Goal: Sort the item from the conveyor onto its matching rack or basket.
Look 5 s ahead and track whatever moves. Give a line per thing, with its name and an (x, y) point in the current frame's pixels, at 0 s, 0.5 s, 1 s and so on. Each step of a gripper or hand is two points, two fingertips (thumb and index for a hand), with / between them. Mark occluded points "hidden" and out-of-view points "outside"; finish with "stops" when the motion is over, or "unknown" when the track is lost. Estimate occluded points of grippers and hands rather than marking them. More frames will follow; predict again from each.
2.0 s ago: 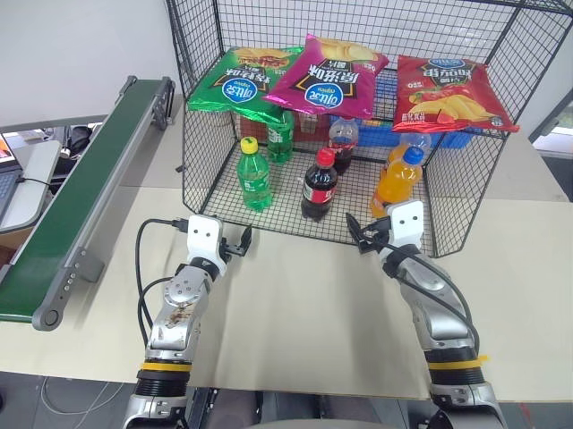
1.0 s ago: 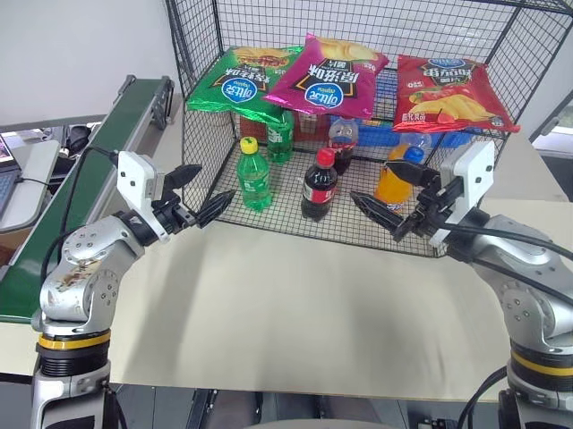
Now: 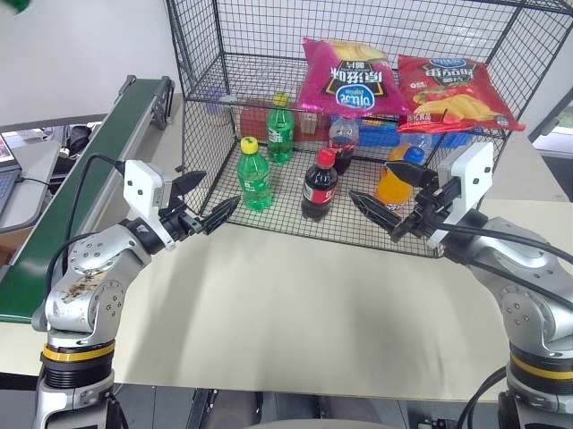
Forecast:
green chip bag: (11, 2) (121, 65) (123, 108) (105, 133) (88, 161) (68, 196) (55, 217) (44, 228) (60, 205) (122, 133) (207, 33)
left gripper: (240, 197)/(206, 173) (204, 210)/(167, 189) (190, 231)/(149, 216) (92, 194)/(52, 208) (30, 206)/(16, 223) (31, 221)/(20, 243) (22, 226)/(18, 251) (20, 236)/(19, 246) (37, 192)/(36, 202) (102, 93)/(101, 103) (184, 0)/(186, 7)
right gripper: (350, 191)/(386, 163) (327, 209)/(356, 176) (304, 206)/(332, 172) (270, 197)/(291, 153) (257, 194)/(274, 145) (246, 185)/(260, 129) (245, 181)/(258, 126) (243, 178)/(257, 123) (247, 181)/(261, 127) (253, 176)/(272, 123) (256, 141)/(285, 90)
human hand: outside (102, 65)/(117, 72) (114, 103)/(109, 113) outside outside outside outside outside outside outside outside

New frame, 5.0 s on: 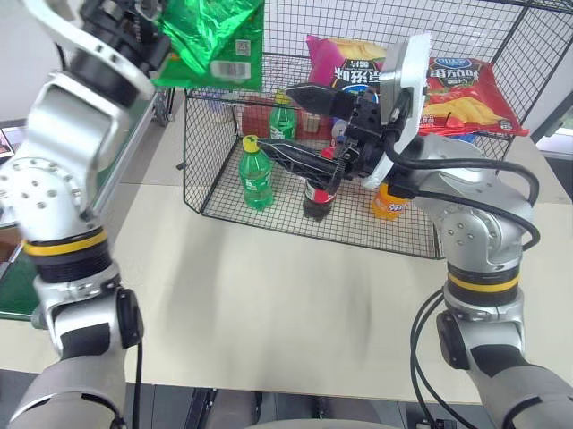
green chip bag: (207, 33) (246, 38) (235, 40) (225, 78) (229, 87) (233, 90) (244, 83) (254, 79) stops
left gripper: (184, 0)/(186, 7) (227, 0)/(231, 4) (227, 0)/(228, 7) (224, 64)/(224, 73) (227, 82)/(227, 90) (227, 85)/(227, 93) (240, 77)/(238, 86) (252, 55)/(248, 83) (245, 30)/(244, 89) (235, 41)/(233, 101) (228, 64)/(228, 118)
right gripper: (256, 141)/(285, 90) (272, 137)/(307, 88) (275, 134)/(311, 86) (286, 136)/(320, 88) (293, 132)/(327, 84) (297, 112)/(336, 66) (306, 79)/(353, 37) (304, 79)/(352, 37) (304, 79)/(352, 37) (298, 80)/(346, 40) (296, 82)/(342, 43)

